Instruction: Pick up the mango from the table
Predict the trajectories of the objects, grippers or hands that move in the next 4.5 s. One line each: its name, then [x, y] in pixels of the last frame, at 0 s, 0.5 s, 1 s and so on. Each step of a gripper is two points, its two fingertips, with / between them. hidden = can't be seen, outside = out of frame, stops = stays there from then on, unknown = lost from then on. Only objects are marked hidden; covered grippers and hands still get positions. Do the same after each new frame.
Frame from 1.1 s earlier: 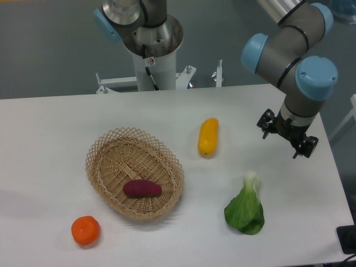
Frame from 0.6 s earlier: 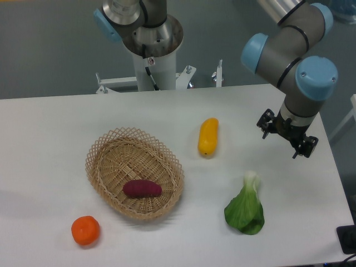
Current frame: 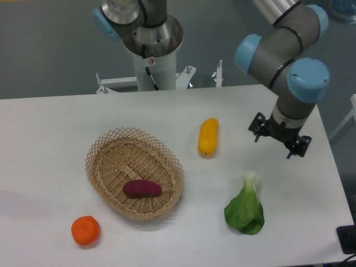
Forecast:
yellow mango: [208, 137] [208, 137] [208, 137] [208, 137] [208, 137] [207, 137] [207, 138] [213, 141] [227, 148] [241, 154]
gripper: [289, 155]/[260, 140] [256, 151]/[227, 137] [230, 139]/[204, 125] [222, 139]/[197, 125] [218, 145]/[195, 132] [217, 146]/[193, 133] [212, 147]/[196, 139] [216, 150]/[202, 143] [233, 156]/[217, 149] [249, 168]/[231, 160]

